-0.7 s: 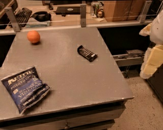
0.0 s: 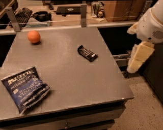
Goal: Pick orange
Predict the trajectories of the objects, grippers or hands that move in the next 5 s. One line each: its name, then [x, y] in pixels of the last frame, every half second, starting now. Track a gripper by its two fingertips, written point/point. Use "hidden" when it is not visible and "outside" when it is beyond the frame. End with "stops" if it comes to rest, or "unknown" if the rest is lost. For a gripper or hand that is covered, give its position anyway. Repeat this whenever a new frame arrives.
robot gripper: [130, 71]/[128, 32] [102, 61]/[102, 27] [85, 55]/[87, 25] [76, 52]/[79, 24] [67, 48]/[70, 22] [57, 45]/[61, 21] [49, 44]/[54, 21] [40, 42]/[48, 22] [34, 43]/[43, 25] [30, 45]/[38, 29] [28, 41]/[32, 32]

